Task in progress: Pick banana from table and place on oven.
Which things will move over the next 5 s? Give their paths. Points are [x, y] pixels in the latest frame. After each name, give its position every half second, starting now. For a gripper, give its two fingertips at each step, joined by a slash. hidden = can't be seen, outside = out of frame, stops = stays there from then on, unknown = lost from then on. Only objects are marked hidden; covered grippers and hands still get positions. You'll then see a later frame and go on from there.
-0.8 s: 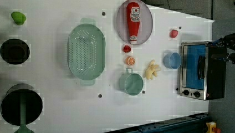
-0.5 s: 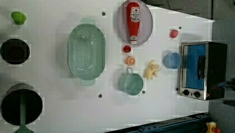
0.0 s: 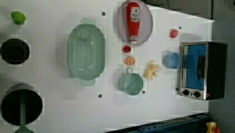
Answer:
peeled toy banana: [152, 70] [152, 70] [152, 70] [152, 70] [151, 69] [151, 66] [157, 64] [192, 61] hidden [228, 66] [230, 70]
robot gripper: outside outside [158, 64]/[167, 76] [155, 65]/[164, 77] [150, 68]/[157, 77] [145, 71]/[150, 76] [151, 69]/[156, 74] [184, 68]/[191, 73] outside [222, 71]/[229, 76] [224, 75]/[231, 80]

